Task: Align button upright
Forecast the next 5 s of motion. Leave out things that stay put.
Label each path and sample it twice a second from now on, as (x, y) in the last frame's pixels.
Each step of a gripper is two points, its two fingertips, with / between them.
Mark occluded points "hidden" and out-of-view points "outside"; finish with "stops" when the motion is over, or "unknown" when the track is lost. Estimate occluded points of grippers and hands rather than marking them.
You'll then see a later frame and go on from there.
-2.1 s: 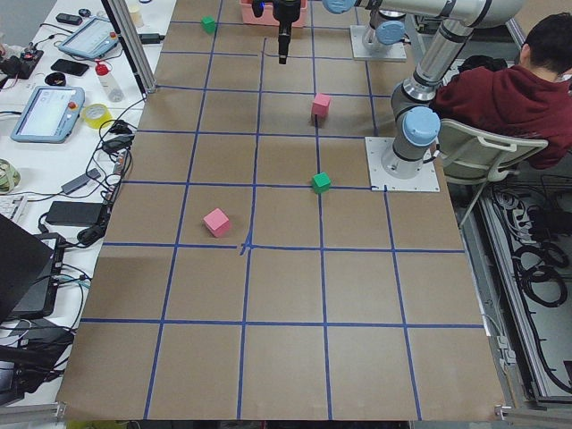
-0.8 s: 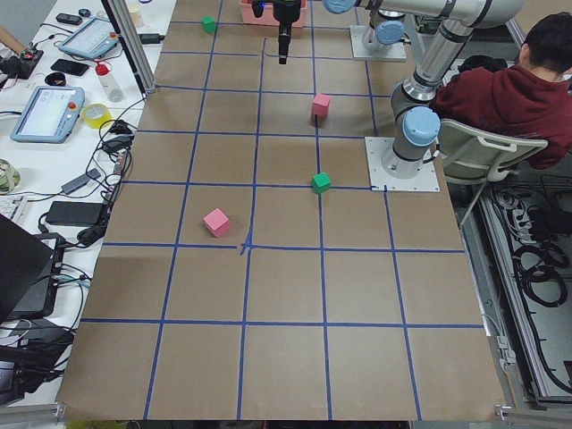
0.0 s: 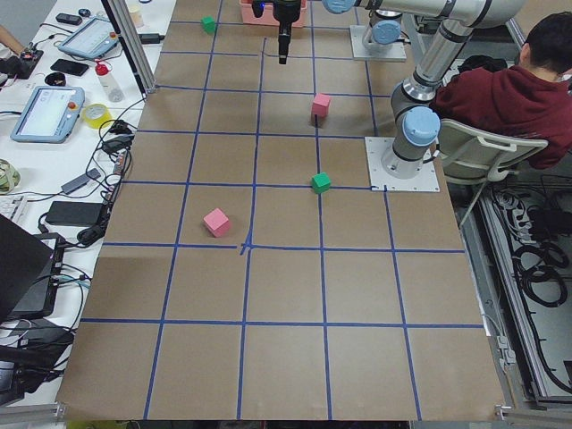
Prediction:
robot's right gripper: outside outside outside (268, 3)/outside (269, 9)/outside (271, 13)/(273, 3) (273, 13)/(274, 9) (270, 4)/outside outside outside (243, 22)/(244, 16)

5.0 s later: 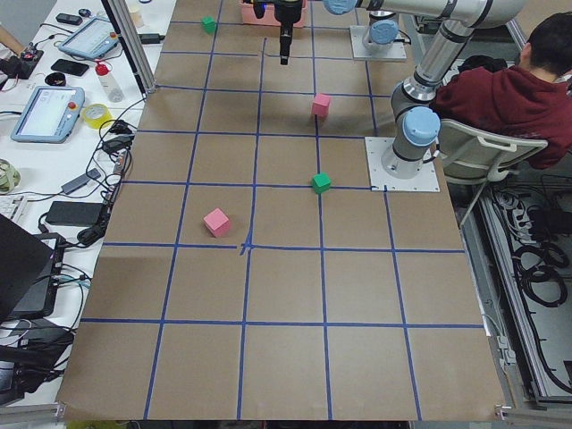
black push button with yellow cap: hidden hidden (231, 72) (233, 76) (236, 86) (238, 92) stops
robot's right gripper: (244, 19)/(245, 14) (234, 53)/(235, 47) (229, 75)/(231, 70) (232, 86)/(234, 81) (234, 90)/(236, 85) (233, 89)/(239, 79) (235, 67)/(239, 55) (246, 12)/(251, 1) outside outside outside

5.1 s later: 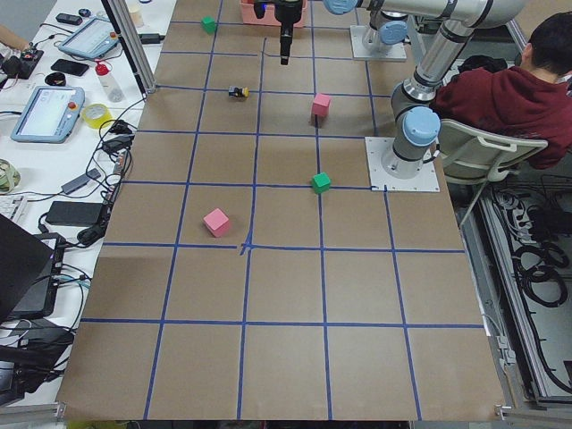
robot's left gripper: (285, 66)/(286, 49) (282, 69)/(283, 52) (272, 76)/(272, 58) (257, 86)/(258, 68) (243, 93)/(245, 76) (234, 94)/(236, 79) (239, 98)/(241, 83) (244, 99)/(246, 85) (244, 99)/(245, 87) (239, 89)/(239, 82) (234, 76)/(235, 70)

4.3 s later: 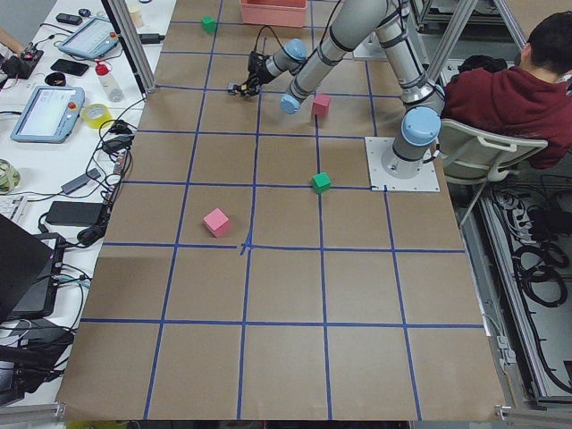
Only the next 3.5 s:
black push button with yellow cap: (237, 89) (240, 84) (243, 79) (249, 79) (257, 83) stops
robot's left gripper: (243, 95)/(243, 88) (233, 81)/(234, 74) (246, 76)/(245, 70) (265, 75)/(260, 68) (263, 81)/(257, 75) (264, 80)/(258, 75) (266, 82)/(256, 73) (259, 76)/(247, 62)

